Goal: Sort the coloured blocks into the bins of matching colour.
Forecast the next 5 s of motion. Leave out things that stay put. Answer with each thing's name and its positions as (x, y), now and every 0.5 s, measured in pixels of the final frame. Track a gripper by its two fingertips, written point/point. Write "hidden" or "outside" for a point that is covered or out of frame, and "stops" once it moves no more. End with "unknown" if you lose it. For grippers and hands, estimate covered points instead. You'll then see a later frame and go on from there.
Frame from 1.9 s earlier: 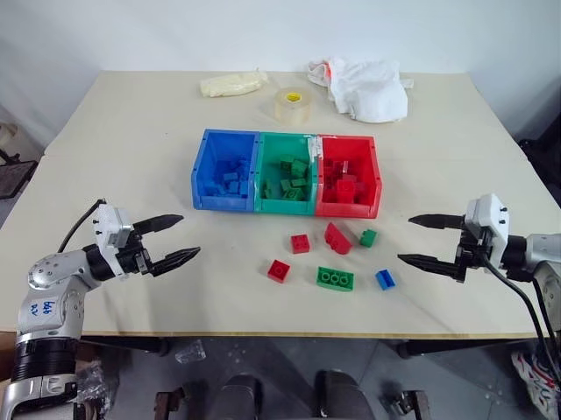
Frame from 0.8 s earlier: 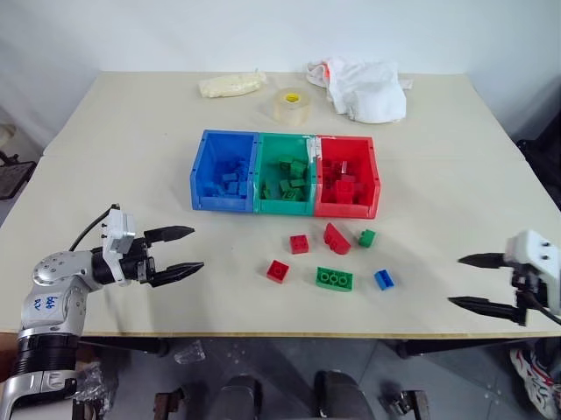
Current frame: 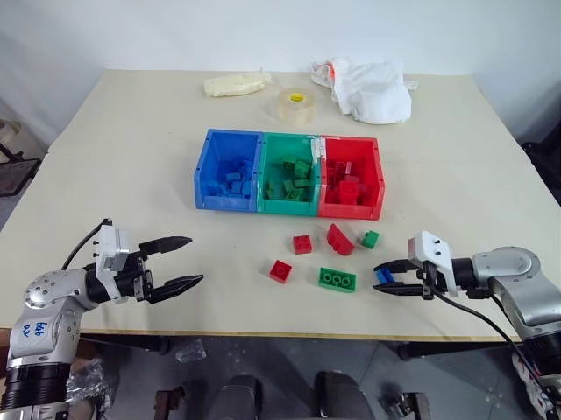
small blue block: (385, 277) (349, 199) (253, 193) (195, 190) (204, 189) (215, 187) (217, 187) (215, 187) (210, 187) (212, 187) (216, 186)
long green block: (337, 280) (333, 279) (326, 279) (322, 279) (328, 279) (335, 279) (337, 280) (324, 251) (291, 179) (282, 167) (280, 171)
long curved red block: (340, 240) (336, 239) (327, 239) (323, 239) (330, 239) (338, 239) stops
square red block: (302, 244) (298, 244) (290, 245) (285, 245) (292, 245) (300, 244) stops
square red block: (280, 271) (277, 271) (269, 273) (265, 274) (271, 273) (279, 271) stops
left gripper: (193, 240)/(204, 276) (196, 228)/(209, 264) (199, 223)/(213, 258) (200, 219)/(216, 253) (201, 220)/(216, 255) (203, 227)/(217, 261) (204, 229)/(217, 265) (205, 229)/(218, 266) (207, 227)/(220, 264) stops
right gripper: (373, 269)/(373, 287) (345, 192)/(337, 212) (267, 153)/(249, 182) (218, 128)/(196, 164) (292, 181)/(285, 223) (385, 242)/(380, 280) (354, 259)/(353, 297) (326, 238)/(323, 271) (296, 172)/(288, 194) (325, 191)/(318, 219) (369, 230)/(365, 269)

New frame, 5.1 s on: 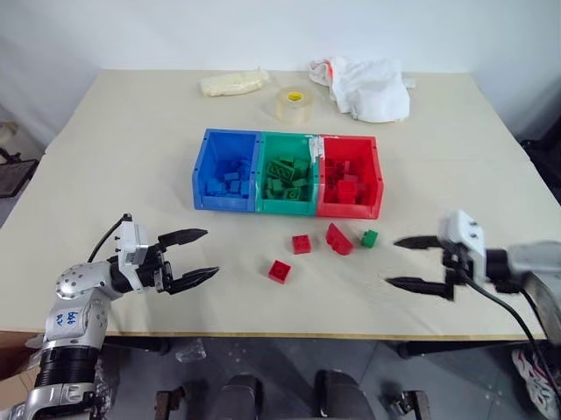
small green block: (369, 238) (370, 239) (366, 237) (332, 216) (293, 187) (289, 191) (287, 192) (291, 192) (291, 192) (288, 192) (286, 192)
long curved red block: (339, 240) (340, 240) (340, 240) (337, 240) (334, 240) (338, 240) (337, 240) (340, 241) (332, 237) (335, 205) (337, 172)
left gripper: (208, 232)/(219, 268) (211, 228)/(222, 265) (212, 231)/(223, 269) (213, 230)/(225, 268) (215, 228)/(228, 267) (219, 229)/(230, 267) (218, 227)/(230, 264) (218, 231)/(230, 270) (216, 236)/(229, 275) (219, 235)/(230, 274) (222, 234)/(231, 274)
right gripper: (393, 243)/(384, 280) (389, 237)/(375, 269) (371, 234)/(361, 249) (339, 204)/(329, 221) (314, 167)/(304, 193) (358, 185)/(345, 219) (423, 235)/(408, 268) (346, 228)/(334, 259) (334, 231)/(326, 245) (346, 189)/(331, 211) (359, 147)/(336, 178)

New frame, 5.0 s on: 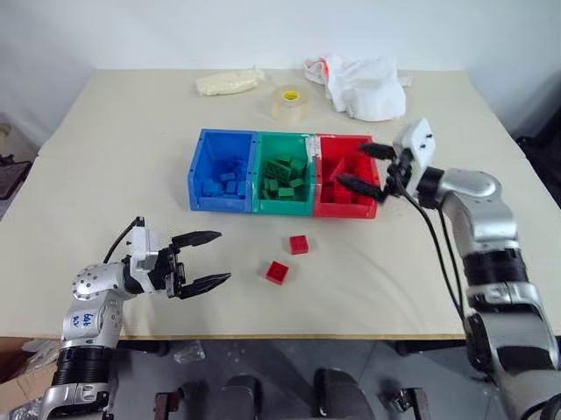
square red block: (298, 244) (300, 244) (302, 244) (297, 244) (317, 221) (350, 186) (358, 188) (357, 188) (356, 188) (355, 188) hidden
square red block: (277, 272) (279, 271) (280, 271) (276, 272) (275, 272) (273, 273) (280, 271) (279, 271) (278, 271) (278, 270) (307, 208)
left gripper: (222, 234)/(231, 274) (206, 240)/(211, 280) (209, 235)/(214, 276) (212, 245)/(219, 288) (217, 242)/(224, 286) (224, 234)/(231, 277) (219, 240)/(224, 282) (212, 241)/(218, 282) (214, 245)/(221, 286) stops
right gripper: (359, 147)/(336, 178) (415, 254)/(406, 288) (342, 233)/(336, 268) (299, 231)/(295, 258) (315, 197)/(304, 220) (357, 136)/(332, 165) (401, 240)/(390, 275) (395, 238)/(386, 276) (332, 248)/(327, 279) (269, 257)/(268, 281) (301, 197)/(296, 217)

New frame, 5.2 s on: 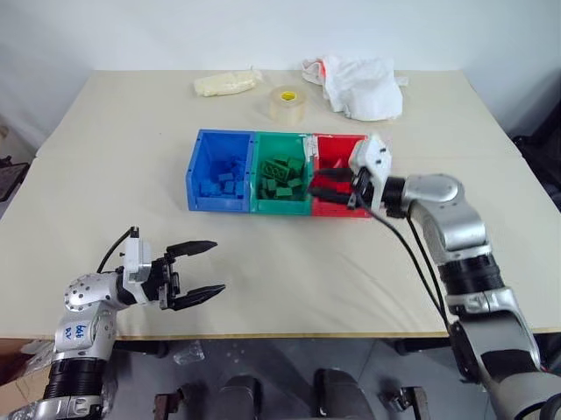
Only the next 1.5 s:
square red block: (319, 183) (334, 171) (345, 173) (351, 174)
left gripper: (217, 243)/(225, 286) (204, 235)/(216, 272) (183, 226)/(201, 257) (174, 220)/(195, 246)
right gripper: (314, 172)/(308, 191) (357, 184)/(348, 208) (401, 217)/(391, 248) (419, 226)/(408, 260)

